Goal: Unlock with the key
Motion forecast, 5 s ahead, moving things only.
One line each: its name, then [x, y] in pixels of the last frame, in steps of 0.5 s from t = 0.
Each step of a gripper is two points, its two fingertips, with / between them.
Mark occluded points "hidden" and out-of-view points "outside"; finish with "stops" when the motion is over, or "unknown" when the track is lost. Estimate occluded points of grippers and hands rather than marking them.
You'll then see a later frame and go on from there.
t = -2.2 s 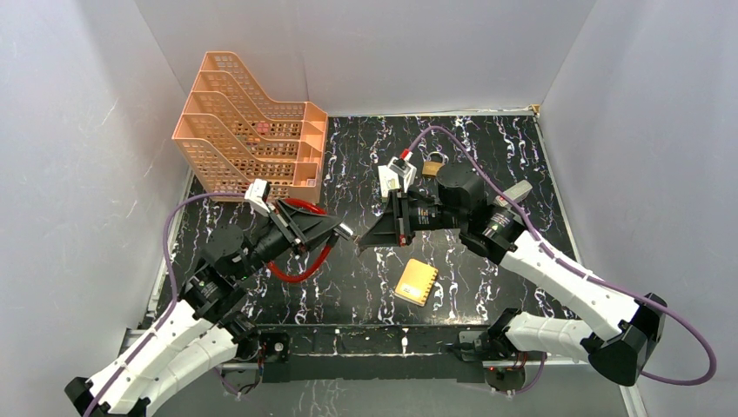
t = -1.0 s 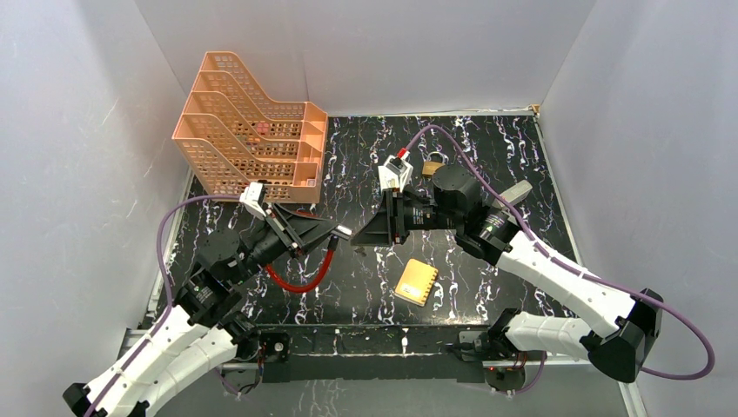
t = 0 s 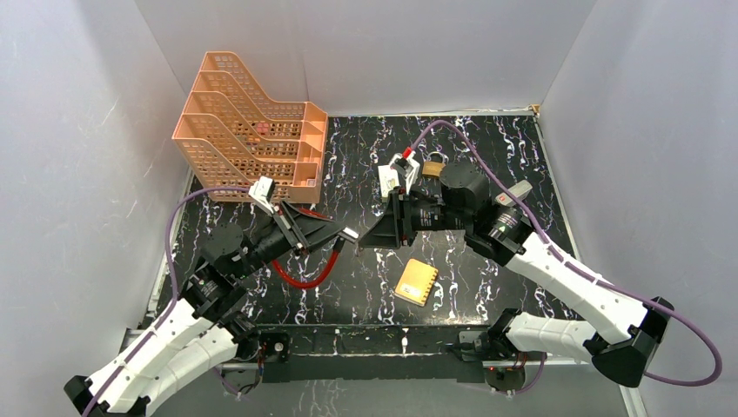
red cable lock: [310, 250] [311, 249] [312, 247] [313, 239] [314, 208] [316, 185] [320, 175] [327, 168] [331, 168] [326, 214] [312, 235]
small cable lock keys: [360, 244] [364, 247] [364, 247] [364, 251] [359, 245] [356, 239] [357, 237] [357, 237] [357, 236] [367, 195] [361, 204]
robot's left gripper: [344, 226]/[344, 224] [343, 227]/[344, 224] [344, 227]/[345, 225] [345, 227]/[346, 225] [347, 225]/[348, 223] [349, 207]/[348, 208] [350, 194]/[346, 200] [354, 191]/[349, 200] [360, 184]/[352, 193] [361, 185]/[356, 192] [354, 196]/[353, 197]
robot's right gripper: [358, 242]/[362, 238] [370, 245]/[372, 240] [366, 246]/[369, 241] [362, 243]/[364, 240] [359, 245]/[359, 245] [354, 236]/[354, 236] [354, 228]/[354, 228] [358, 226]/[358, 226] [353, 229]/[353, 229] [371, 255]/[354, 248] [371, 238]/[363, 221]

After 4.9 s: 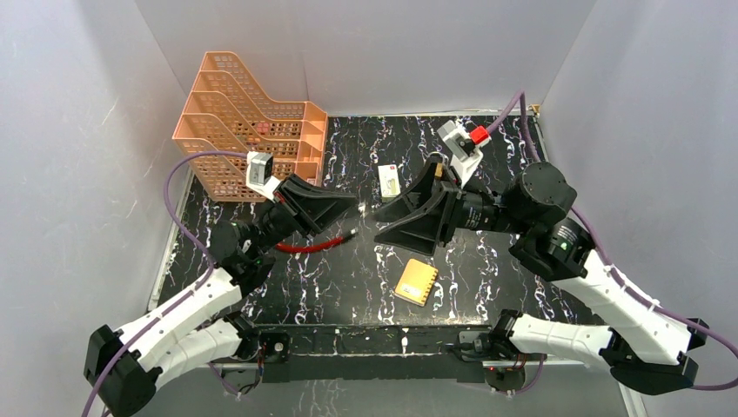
red cable lock: [310, 227] [319, 259] [319, 260] [319, 260] [325, 257] [335, 244] [339, 229] [339, 223] [339, 223] [339, 223] [340, 214]
small cable lock keys: [362, 210] [356, 186] [356, 185] [356, 185] [358, 184] [367, 173] [375, 162] [377, 159] [377, 159] [377, 159] [379, 150]
robot's left gripper: [358, 196]/[357, 197] [340, 208]/[348, 209] [293, 246]/[327, 234] [276, 262]/[302, 248] [294, 249]/[296, 248] [309, 226]/[311, 225] [305, 211]/[312, 207] [294, 213]/[323, 196] [318, 269]/[343, 248] [338, 267]/[343, 261] [343, 233]/[344, 231]
robot's right gripper: [374, 233]/[372, 214] [377, 233]/[389, 223] [380, 241]/[395, 234] [386, 243]/[400, 237] [388, 242]/[402, 236] [392, 241]/[406, 235] [398, 240]/[412, 233] stops

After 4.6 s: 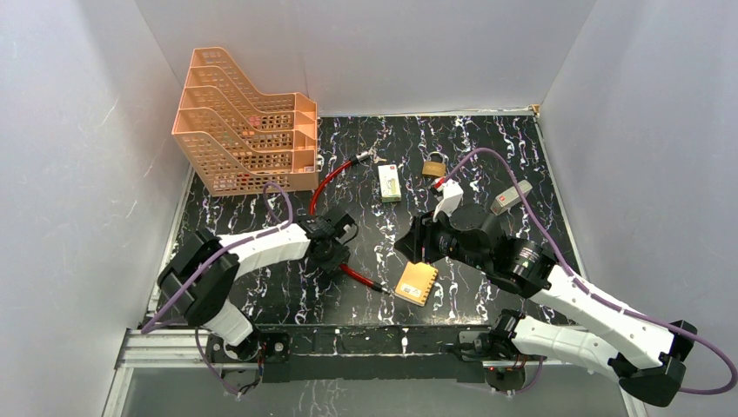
red cable lock: [339, 223] [341, 210] [342, 197] [344, 187] stops
small cable lock keys: [377, 159] [379, 146] [381, 134] [383, 124] stops
brass padlock: [434, 166] [434, 166] [434, 166] [434, 166] [434, 166] [434, 166] [434, 166] [434, 166] [434, 166] [433, 177] [433, 208]
robot's left gripper: [338, 267]/[343, 261] [342, 233]/[344, 230] [329, 236]/[342, 216] [325, 242]/[353, 222] [290, 241]/[322, 233] [287, 250]/[319, 241] [289, 253]/[322, 244] [290, 255]/[323, 245] [291, 255]/[324, 246] [293, 254]/[324, 244] [293, 263]/[324, 252]
robot's right gripper: [395, 243]/[409, 238] [399, 242]/[413, 237] [404, 242]/[419, 236] [400, 224]/[423, 220] [457, 205]/[477, 214] [440, 167]/[460, 177] [448, 157]/[462, 163] [443, 155]/[455, 160] [438, 160]/[447, 161] [444, 171]/[444, 171] [444, 213]/[444, 213]

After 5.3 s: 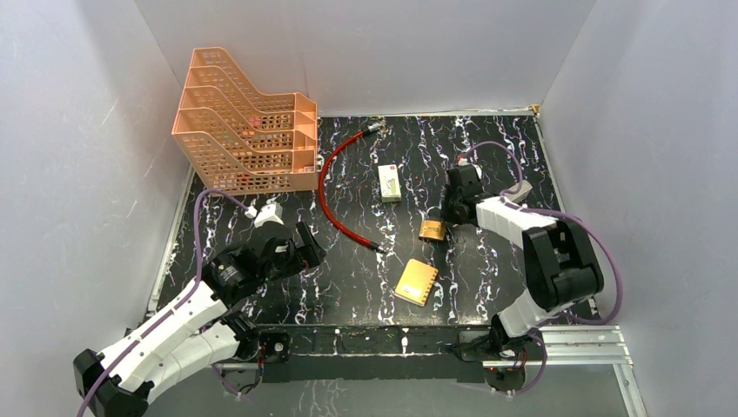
brass padlock: [432, 226] [431, 223] [432, 223] [432, 228] [430, 233] [428, 237] [428, 236] [429, 234] [415, 228] [398, 220] [391, 220]
robot's left gripper: [294, 263]/[324, 252] [295, 260]/[325, 249] [301, 249]/[331, 241] [333, 208]/[362, 217] [370, 197]/[391, 223] [395, 189]/[403, 217] [414, 197]/[414, 225] [427, 210]/[424, 233] [425, 220]/[425, 223] [416, 219]/[416, 221] [388, 209]/[390, 212]
robot's right gripper: [444, 217]/[444, 217] [443, 213]/[443, 213] [440, 213]/[440, 213] [438, 218]/[438, 218] [436, 224]/[436, 224] [434, 226]/[434, 226] [433, 226]/[433, 226] [433, 226]/[433, 226] [434, 229]/[434, 229] [424, 220]/[441, 214] [430, 208]/[450, 203]

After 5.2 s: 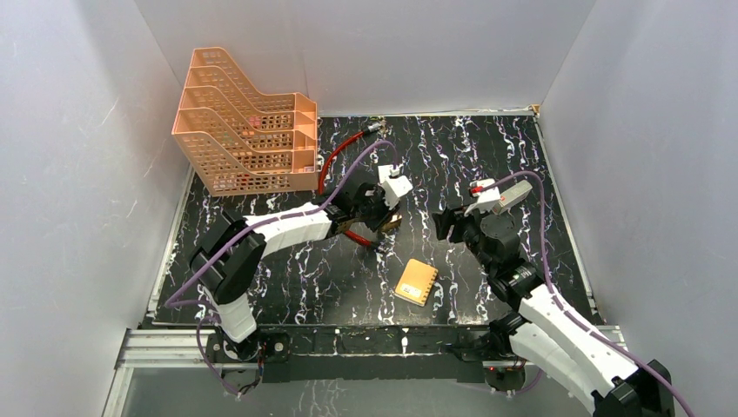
robot's left gripper: [387, 213]/[391, 220] [369, 177]/[392, 205] [313, 193]/[346, 209] [300, 226]/[333, 237] [301, 226]/[334, 236] stops
robot's right gripper: [434, 212]/[454, 208] [439, 204]/[461, 203] [462, 209]/[477, 215] [463, 203]/[476, 209] [464, 207]/[476, 212] [468, 215]/[469, 215] [466, 205]/[467, 205] [463, 214]/[473, 221] [465, 218]/[472, 225] stops

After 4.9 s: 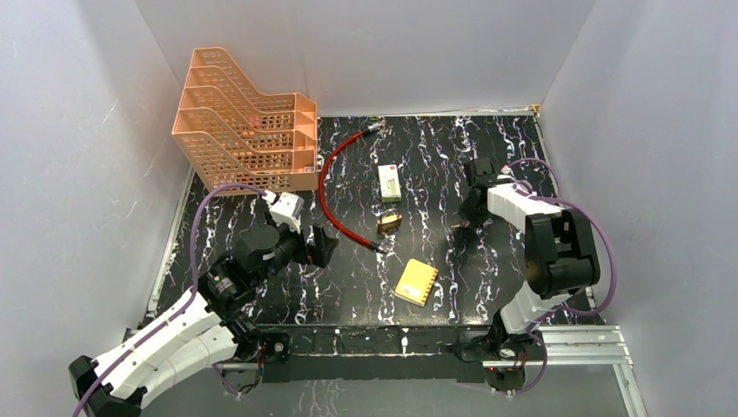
silver padlock keys: [466, 225] [469, 225] [454, 202] [422, 191] [393, 202] [379, 209] [377, 210] [377, 211] [372, 213] stops
robot's left gripper: [306, 228]/[337, 239] [306, 229]/[338, 240] [306, 228]/[337, 239] [320, 214]/[345, 225] [359, 211]/[370, 236] [375, 206]/[381, 227] [381, 217]/[381, 221] [380, 218]/[380, 220] [362, 217]/[362, 219] [364, 213]/[364, 215] [367, 212]/[367, 214]
robot's right gripper: [466, 218]/[471, 223] [468, 221]/[468, 221] [470, 203]/[470, 203] [422, 189]/[422, 189] [386, 203]/[386, 203] [379, 208]/[379, 208] [377, 202]/[377, 202] [379, 201]/[379, 201] [384, 211]/[385, 202] [375, 221]/[375, 212] [364, 223]/[365, 216]

